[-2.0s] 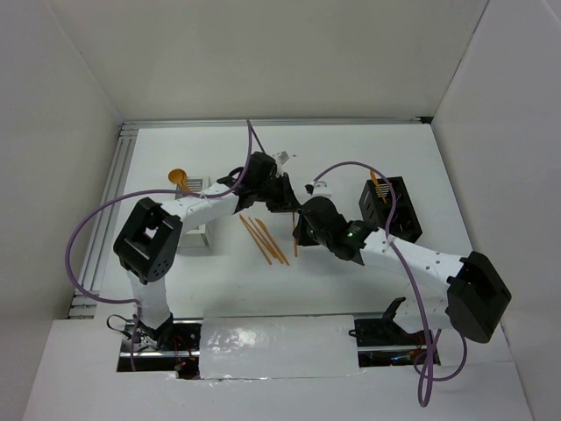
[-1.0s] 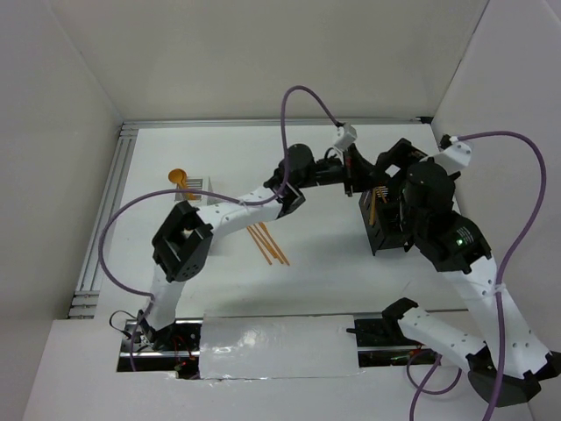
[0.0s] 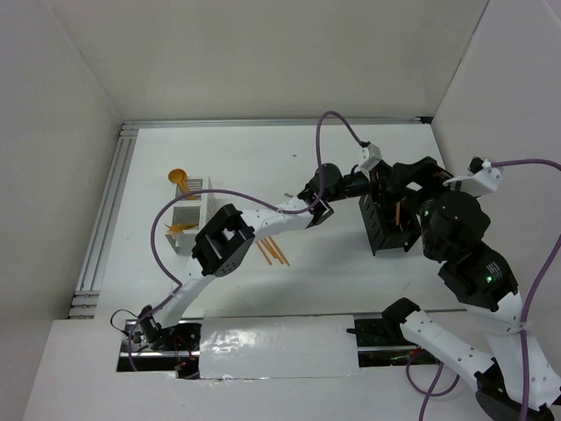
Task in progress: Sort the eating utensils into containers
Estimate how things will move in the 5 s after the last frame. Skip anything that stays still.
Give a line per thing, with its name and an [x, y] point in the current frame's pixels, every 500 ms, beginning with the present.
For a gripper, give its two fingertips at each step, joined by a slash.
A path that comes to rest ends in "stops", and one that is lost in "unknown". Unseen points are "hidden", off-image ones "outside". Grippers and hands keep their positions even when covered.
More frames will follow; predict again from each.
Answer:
orange chopstick: [399, 202] [387, 210] stops
orange plastic knife: [273, 242] [273, 242] [273, 242] [273, 242] [273, 242] [271, 233] [274, 230] [273, 224] [274, 224] [277, 222] [295, 205]
robot's left gripper: [412, 180]/[416, 191] [368, 166]/[377, 186] [251, 139]/[271, 141] [229, 182]/[254, 179] [225, 208]/[250, 203] [228, 212]/[253, 207] [254, 206]/[277, 200] [274, 205]/[275, 205] [281, 202]/[281, 202] [267, 194]/[290, 191] [236, 145]/[261, 138]
robot's right gripper: [397, 163]/[426, 181] [382, 163]/[413, 174] [305, 212]/[329, 209] [282, 244]/[291, 240] [275, 249]/[281, 246] [276, 238]/[276, 238] [277, 234]/[277, 234] [273, 225]/[273, 225] [264, 220]/[273, 218] [271, 222]/[272, 222] [292, 207]/[292, 207]

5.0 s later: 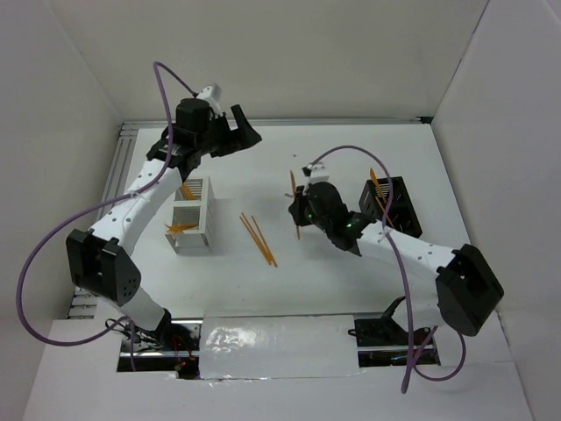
orange plastic knife: [295, 204] [394, 148] [392, 162] [380, 191] hidden [380, 191] stops
orange chopstick: [255, 240] [255, 240] [255, 240] [255, 240] [255, 240] [255, 240] [255, 240] [255, 239] [251, 240] [236, 247] [236, 247]
robot's left gripper: [236, 145]/[261, 138] [229, 175]/[251, 168] [232, 174]/[253, 167] [230, 177]/[252, 170] [236, 207]/[259, 201] [232, 218]/[255, 209] [228, 219]/[251, 209] [227, 218]/[249, 208] [228, 219]/[250, 209] [237, 223]/[259, 214] [239, 224]/[262, 216]
robot's right gripper: [292, 207]/[293, 207] [389, 152]/[390, 152] [391, 165]/[391, 165] [377, 158]/[406, 158] [326, 153]/[354, 142] [278, 226]/[295, 217] [262, 252]/[276, 242] [262, 250]/[267, 246] [264, 246]/[267, 245] [268, 245]/[268, 245] [263, 259]/[268, 256]

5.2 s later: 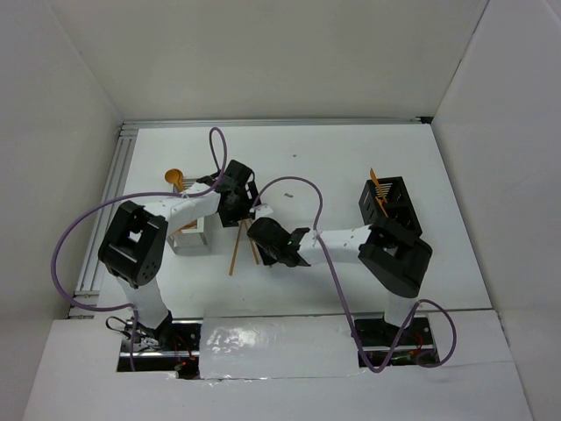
orange chopstick: [260, 241] [267, 237] [271, 231] [274, 228] [277, 237] [282, 238] [288, 235] [323, 207] [388, 186] hidden hidden
robot's left gripper: [238, 224]/[261, 216] [238, 222]/[262, 214] [250, 220]/[272, 212] [275, 209]/[275, 209] [280, 218]/[280, 218] [286, 216]/[286, 216] [269, 198]/[292, 193] [232, 172]/[253, 164] [228, 179]/[249, 171] [232, 184]/[251, 176] [232, 185]/[252, 178]
robot's right gripper: [265, 255]/[267, 253] [269, 252]/[269, 252] [273, 237]/[273, 237] [277, 239]/[278, 238] [270, 239]/[287, 236] [275, 237]/[280, 236] [286, 237]/[286, 237] [310, 218]/[310, 218] [405, 173]/[405, 173] [409, 192]/[416, 194] [386, 162]/[415, 170]

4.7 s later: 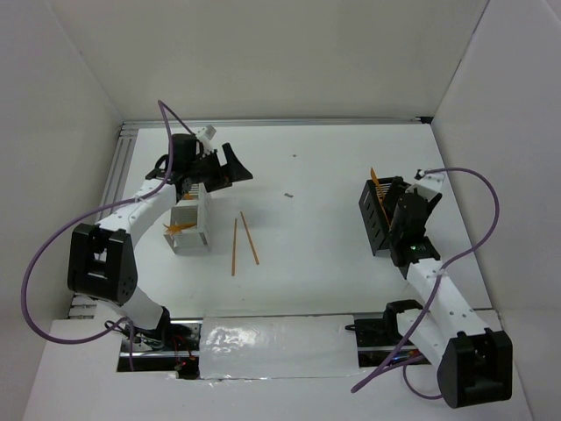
orange chopstick: [250, 238] [250, 238] [250, 238] [250, 238] [256, 231] [262, 225] [271, 220] [279, 217] [292, 210] [329, 192] [401, 175]
robot's left gripper: [232, 183]/[251, 175] [237, 196]/[260, 190] [227, 218]/[248, 214] [236, 232]/[251, 229] [242, 236]/[251, 233] [252, 232]/[252, 232] [276, 203]/[276, 203] [279, 215]/[279, 215] [277, 213]/[284, 212] [234, 181]/[260, 177] [226, 216]/[251, 212]
robot's right gripper: [397, 188]/[420, 197] [357, 153]/[384, 152] [293, 231]/[313, 225] [298, 227]/[318, 224] [304, 226]/[324, 223] [289, 233]/[309, 227] [265, 240]/[285, 234] [271, 228]/[286, 224] [279, 224]/[279, 224] [323, 194]/[323, 194] [397, 182]/[397, 182]

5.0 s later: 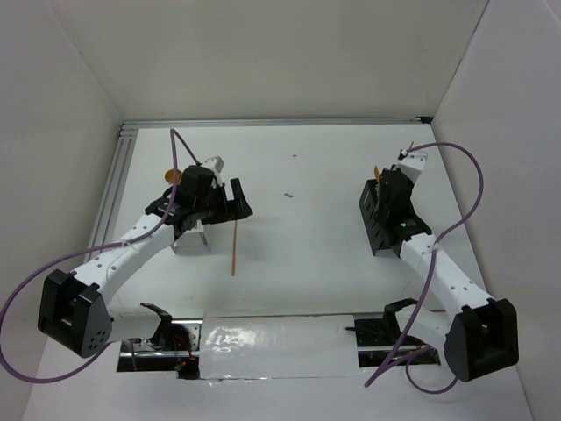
orange chopstick: [401, 175] [408, 187] hidden hidden hidden [406, 213] [406, 213] [406, 213] [406, 213] [406, 213] hidden
orange chopstick: [234, 247] [234, 247] [234, 247] [234, 247] [234, 247] [244, 246] [265, 219] [276, 210] [281, 217] [291, 216] [342, 196]
robot's left gripper: [226, 215]/[251, 211] [231, 218]/[256, 215] [231, 221]/[256, 217] [227, 234]/[253, 230] [224, 247]/[241, 245] [244, 243]/[244, 243] [266, 216]/[266, 216] [278, 206]/[278, 206] [280, 217]/[280, 217] [284, 215]/[284, 215] [273, 190]/[295, 186]
robot's right gripper: [395, 181]/[395, 181] [405, 192]/[405, 192] [395, 195]/[411, 200] [374, 166]/[403, 170] [340, 180]/[367, 178] [332, 185]/[356, 182] [295, 216]/[316, 210] [277, 231]/[297, 225] [276, 224]/[290, 221] [278, 228]/[280, 228] [301, 211]/[301, 211]

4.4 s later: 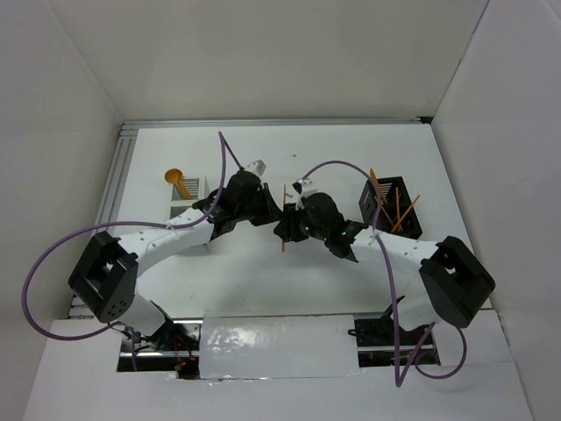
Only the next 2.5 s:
orange chopstick: [284, 218] [335, 199] [386, 179] [411, 181] hidden [386, 209]
robot's left gripper: [284, 216]/[284, 216] [274, 194]/[296, 191] [258, 198]/[280, 195] [262, 202]/[283, 199] stops
robot's right gripper: [275, 229]/[281, 228] [293, 216]/[293, 216] [383, 173]/[383, 173] [408, 194]/[408, 194] [408, 201]/[412, 204] [378, 173]/[408, 185]

